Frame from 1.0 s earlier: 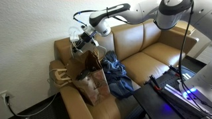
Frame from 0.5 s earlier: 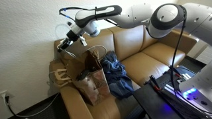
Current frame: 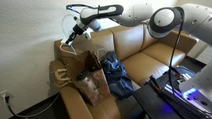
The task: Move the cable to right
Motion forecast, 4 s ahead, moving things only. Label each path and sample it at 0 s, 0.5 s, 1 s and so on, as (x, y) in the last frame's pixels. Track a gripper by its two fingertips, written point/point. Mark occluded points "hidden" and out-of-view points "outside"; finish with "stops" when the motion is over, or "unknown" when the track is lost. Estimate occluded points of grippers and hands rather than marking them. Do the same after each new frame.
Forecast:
white cable with power adapter: (69, 49) (73, 45) (79, 41) (86, 36) (102, 34) (117, 38) (125, 49) (125, 60) (122, 62)
gripper: (67, 43)/(67, 43) (74, 36)/(74, 36) (85, 24)/(84, 25) (98, 9)/(97, 9) (117, 0)/(116, 0) (137, 8)/(137, 8) (147, 28)/(147, 28) (146, 49)/(146, 49) (148, 50)/(146, 50)

